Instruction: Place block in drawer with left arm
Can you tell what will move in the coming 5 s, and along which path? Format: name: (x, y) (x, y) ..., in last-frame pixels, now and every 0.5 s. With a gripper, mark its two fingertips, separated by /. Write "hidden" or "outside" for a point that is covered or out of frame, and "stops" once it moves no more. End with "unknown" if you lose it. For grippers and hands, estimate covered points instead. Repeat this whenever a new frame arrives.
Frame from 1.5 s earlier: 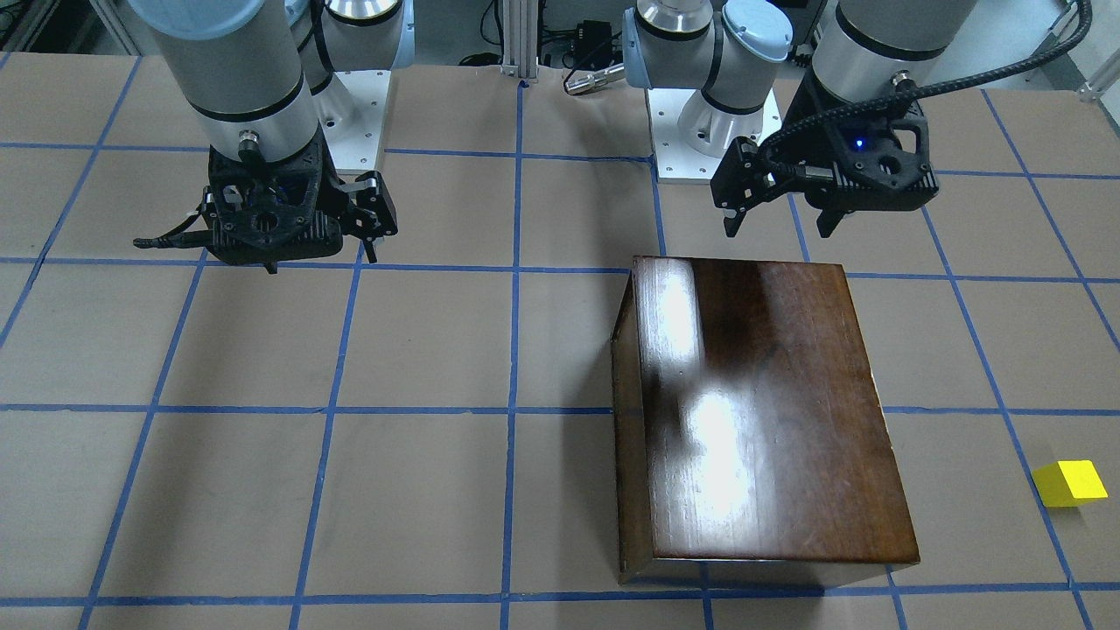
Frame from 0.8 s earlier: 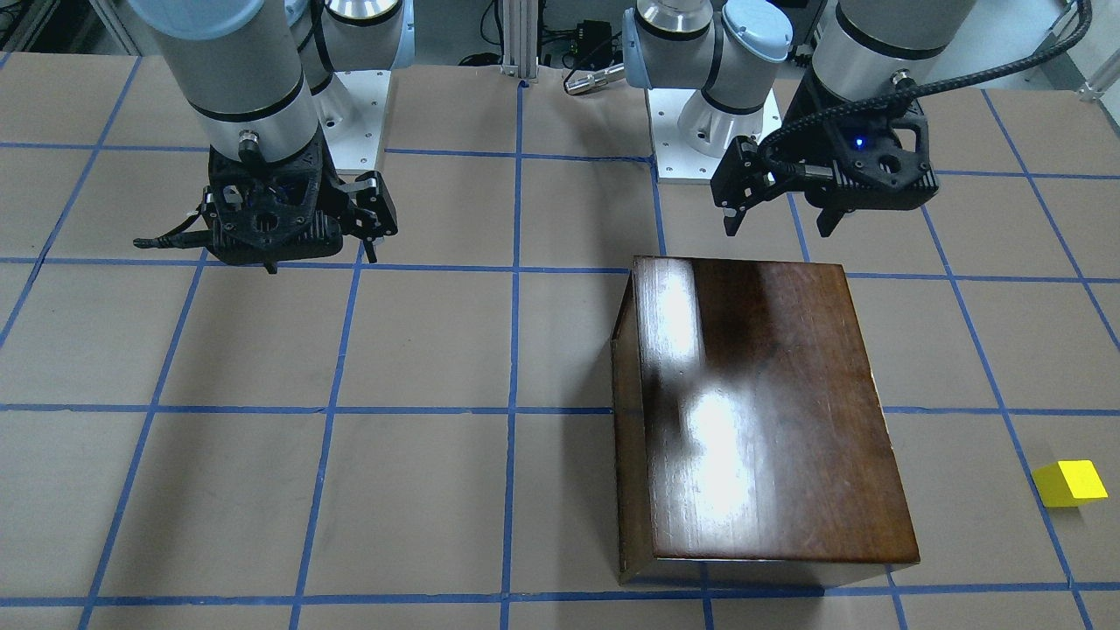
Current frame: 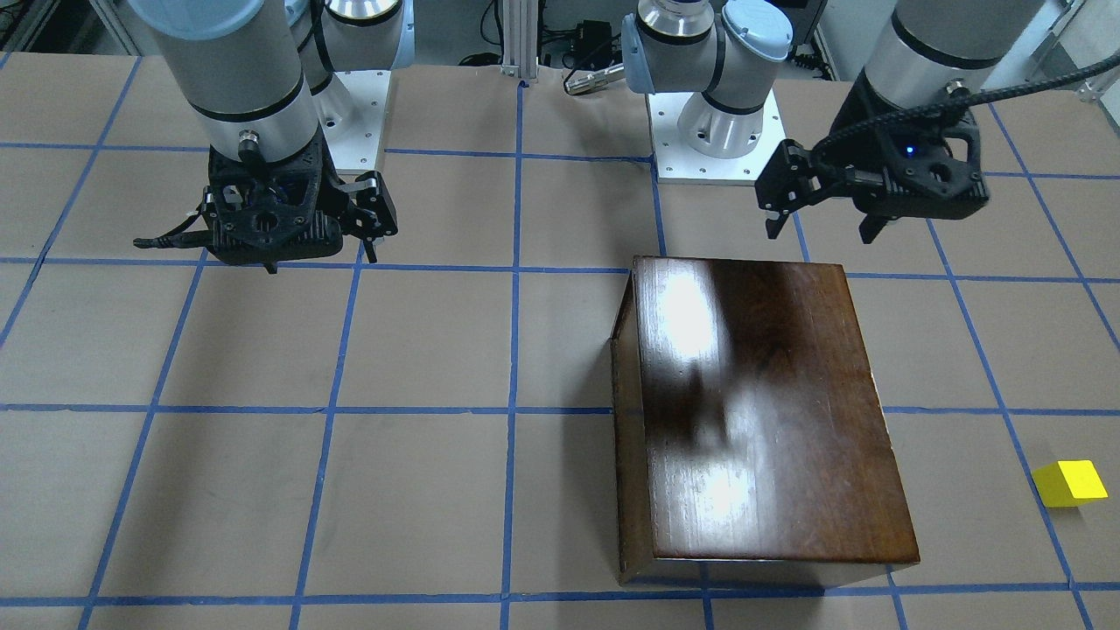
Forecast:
robot's left gripper: (858, 237)/(773, 233) (1000, 238)/(920, 236) (1076, 224)/(1006, 227) (1074, 276)/(1010, 277) (1031, 359)/(978, 358) (975, 414)/(934, 400) (923, 436)/(884, 418) (905, 444)/(868, 427) (903, 446)/(867, 430) (933, 434)/(897, 420) (974, 418)/(941, 408)

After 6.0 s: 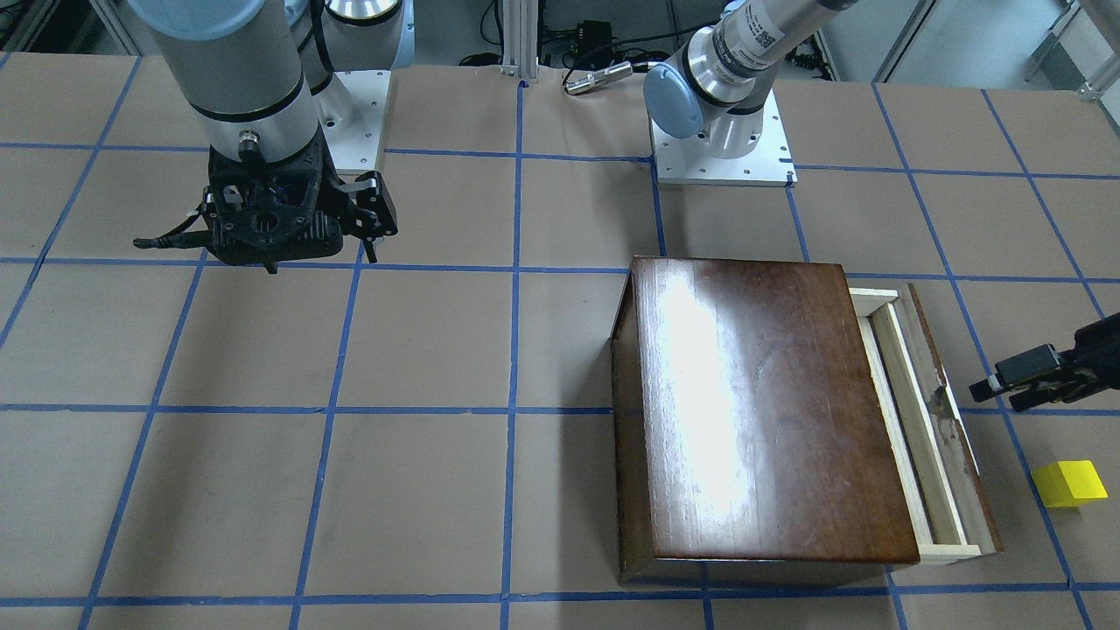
robot's left gripper: (1008, 406)/(971, 396) (1102, 395)/(1049, 389) outside/(1090, 386) outside/(1047, 322) (996, 279)/(911, 275) (856, 276)/(769, 269) (846, 273)/(758, 267) (963, 277)/(877, 263) (1114, 318)/(1034, 277) outside/(1102, 345) outside/(1103, 392)

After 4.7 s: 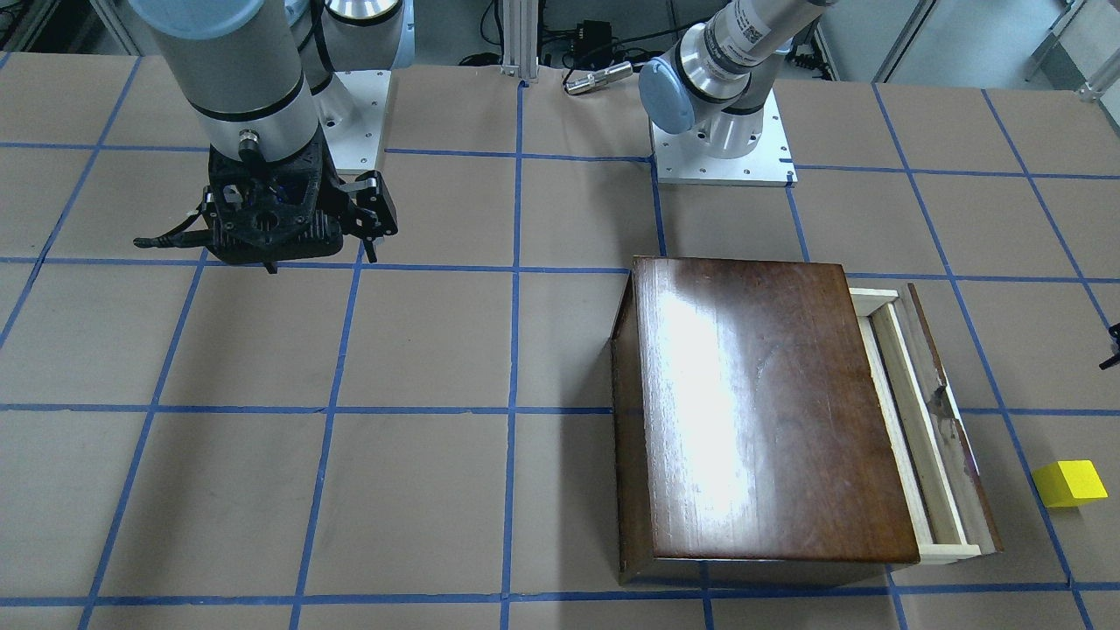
robot's left gripper: outside/(1106, 367) outside/(1092, 408) outside/(1079, 430) (1106, 504)/(1066, 443) (1089, 514)/(1051, 454) (1074, 520)/(1038, 461) (1074, 519)/(1037, 460) (1065, 509)/(1042, 472) stops

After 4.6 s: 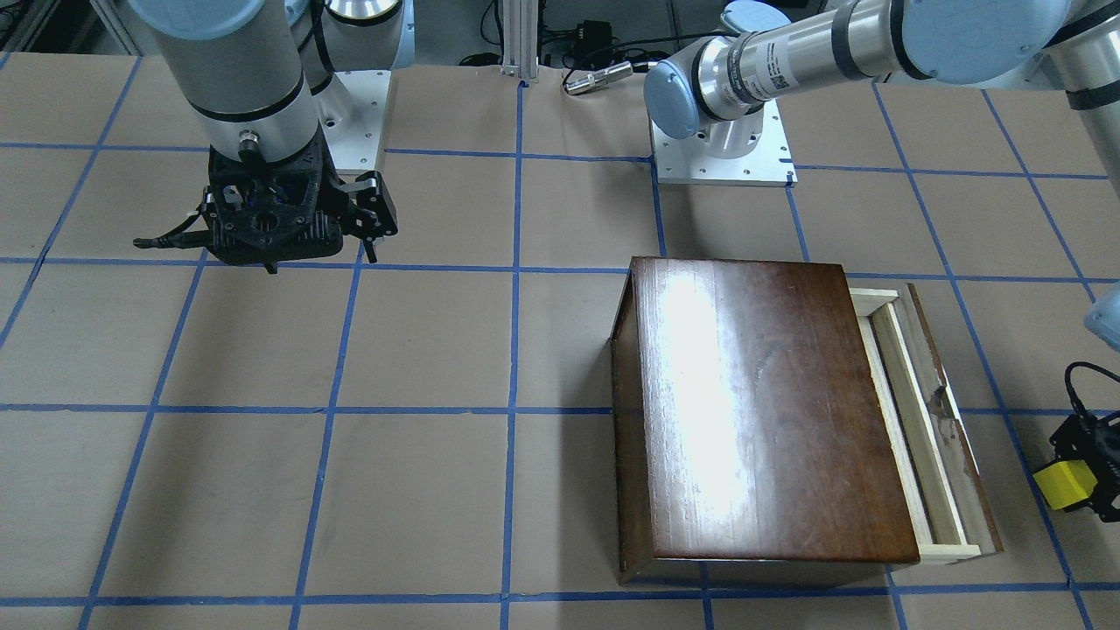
yellow block: (1064, 483) (1072, 476) (1080, 466) (1091, 419) (1022, 402) (967, 399) (926, 404) (908, 412) (906, 420) (903, 429) (903, 430)
robot's left gripper: (1065, 508)/(1044, 474) (1066, 509)/(1044, 474) (1078, 492)/(1056, 456) (1092, 449)/(1067, 409) (1028, 431)/(1005, 389) (942, 434)/(925, 391) (904, 438)/(891, 396) (906, 439)/(892, 396) (938, 434)/(911, 362) (952, 336)/(907, 265) (949, 258)/(871, 208)

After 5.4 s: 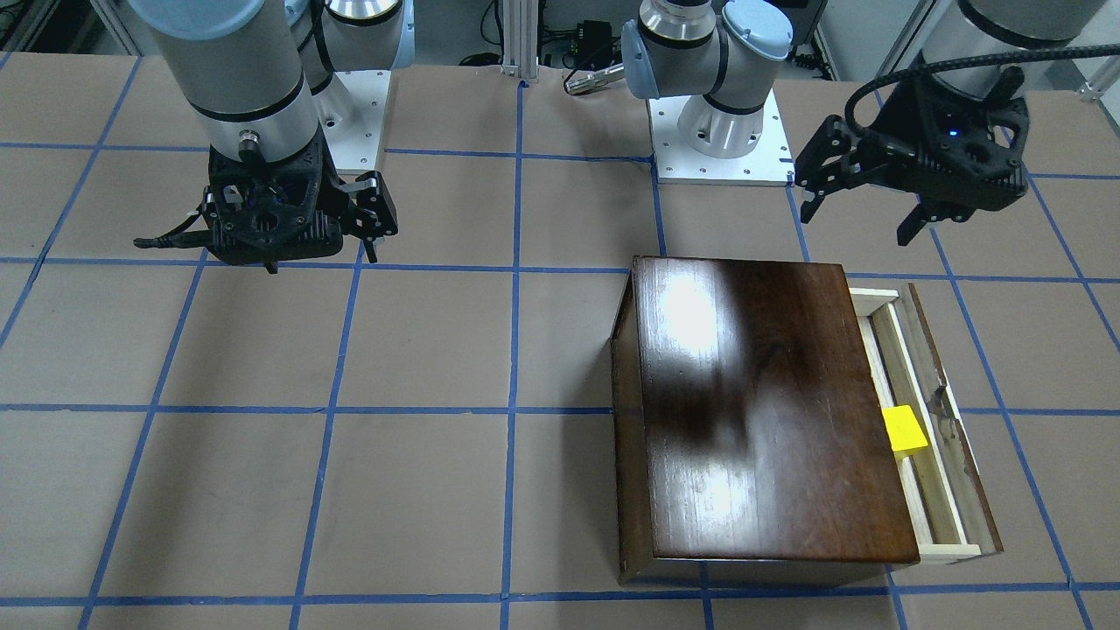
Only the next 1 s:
robot's left gripper: (890, 239)/(802, 219) (789, 236)/(704, 232) (776, 236)/(691, 231)

